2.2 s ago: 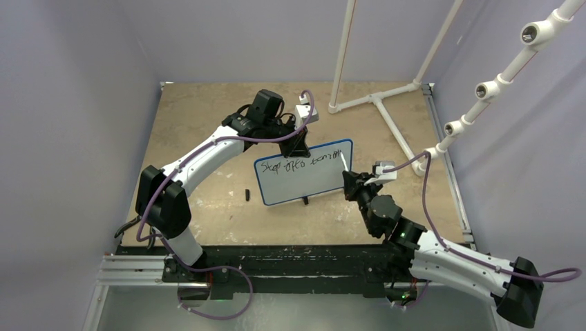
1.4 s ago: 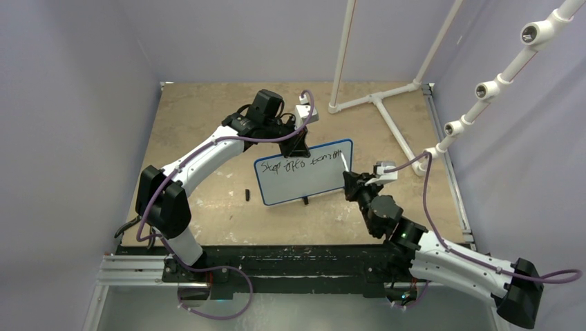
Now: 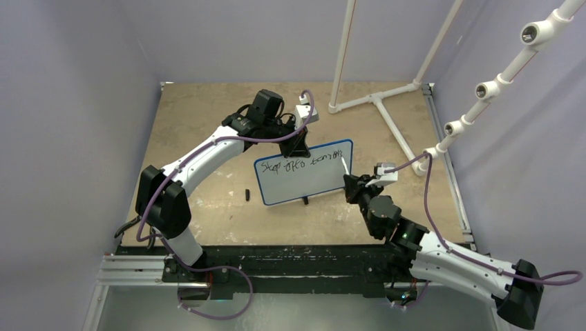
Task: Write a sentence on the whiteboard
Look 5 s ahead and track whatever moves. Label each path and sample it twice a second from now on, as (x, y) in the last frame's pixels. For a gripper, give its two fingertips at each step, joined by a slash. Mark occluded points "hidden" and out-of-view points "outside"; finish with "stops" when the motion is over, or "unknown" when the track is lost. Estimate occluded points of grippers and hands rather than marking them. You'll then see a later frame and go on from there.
white marker: (347, 171) (347, 170) (348, 169) (348, 169) (349, 168) (350, 167) (349, 168) (351, 168) (357, 161) (361, 158) (363, 158)
robot's right gripper: (347, 174)/(348, 174) (348, 171)/(349, 171) (349, 170)/(350, 170) (347, 171)/(348, 171) (347, 174)/(348, 174) (350, 168)/(351, 168) (349, 172)/(350, 172) (351, 171)/(352, 171) (353, 165)/(354, 165) (360, 162)/(361, 162) (362, 161)/(363, 161)

